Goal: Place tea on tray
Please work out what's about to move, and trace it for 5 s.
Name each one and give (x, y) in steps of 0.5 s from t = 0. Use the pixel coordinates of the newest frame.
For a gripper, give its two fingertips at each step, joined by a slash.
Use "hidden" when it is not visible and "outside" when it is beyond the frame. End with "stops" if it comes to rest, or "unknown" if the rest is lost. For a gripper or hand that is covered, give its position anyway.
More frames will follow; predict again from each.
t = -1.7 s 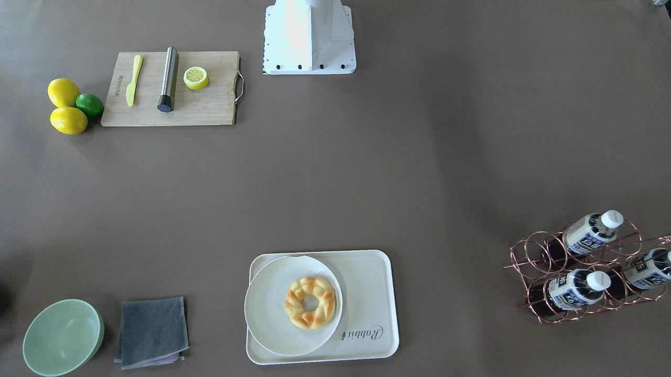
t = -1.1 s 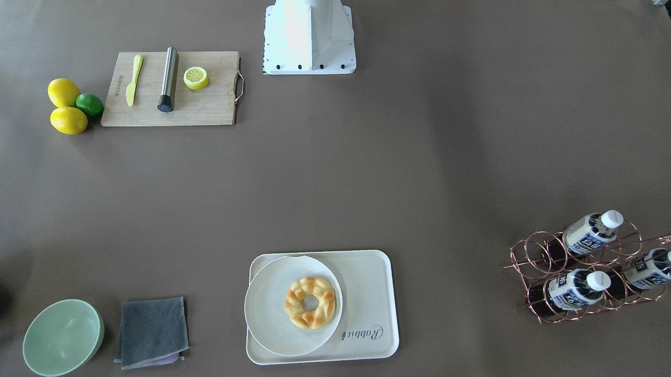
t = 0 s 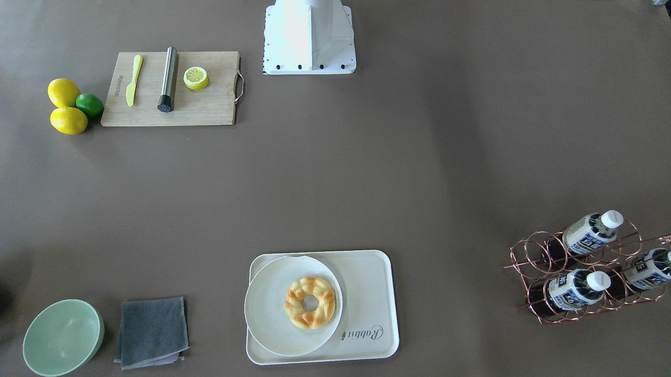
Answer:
robot's left gripper: outside outside outside (640, 149)/(598, 143) (633, 172)/(588, 172) (639, 185)/(596, 190) (613, 201)/(572, 204) (615, 206)/(575, 210) (616, 207)/(578, 211) (619, 211)/(583, 214) (622, 213)/(588, 216)

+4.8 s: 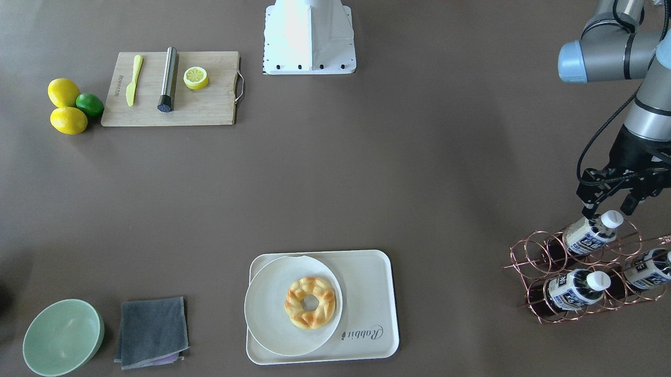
tea bottle with white cap: (581, 238) (587, 233) (594, 229) (603, 211) (572, 195) (485, 180) (376, 156) (349, 146) (333, 139) (316, 131) (316, 131)
copper wire bottle rack: (589, 272) (584, 271) (580, 269) (575, 267) stops
tea bottle with white cap: (642, 272) (638, 267) (635, 263) (630, 255) stops
robot's left gripper: (623, 212)/(586, 215) (613, 216)/(595, 218) (627, 212)/(612, 213) (650, 182)/(633, 185) (626, 163)/(609, 166) (514, 157)/(497, 161) (390, 126)/(375, 130) (335, 110)/(321, 113) (327, 106)/(314, 109) (328, 105)/(311, 108) (340, 86)/(299, 91)

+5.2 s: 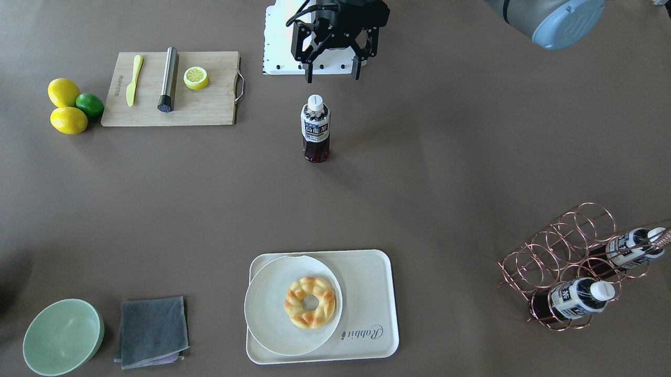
tea bottle with white cap: (316, 131) (316, 131) (316, 131) (316, 131) (316, 131) (316, 131) (315, 132) (317, 139) (339, 205) (362, 271) hidden
robot's left gripper: (353, 80)/(311, 83) (424, 69)/(380, 67) (527, 74)/(480, 68) (605, 86)/(556, 79) (614, 90)/(566, 82) (614, 90)/(566, 82) (613, 91)/(565, 84) (613, 92)/(565, 85) (614, 92)/(566, 85) (618, 88)/(571, 82) (632, 83)/(584, 78)
robot's right gripper: outside (58, 123)/(9, 133) (260, 86)/(215, 92) (340, 77)/(295, 77) (339, 102)/(298, 99) (333, 109)/(298, 108) (327, 109)/(305, 109) (323, 111)/(307, 111) (355, 157)/(336, 156) (376, 254)/(356, 253) (374, 293)/(355, 292)

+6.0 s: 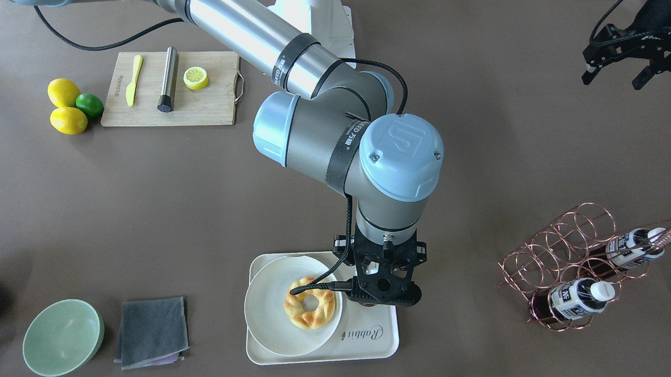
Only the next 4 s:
robot's left gripper: (634, 86)/(587, 81) (635, 85)/(588, 80) outside/(645, 83) outside outside outside outside outside outside
robot's right gripper: (386, 273)/(367, 271) (406, 272)/(359, 269) (364, 266)/(306, 271) (160, 269)/(100, 287) outside outside outside outside outside

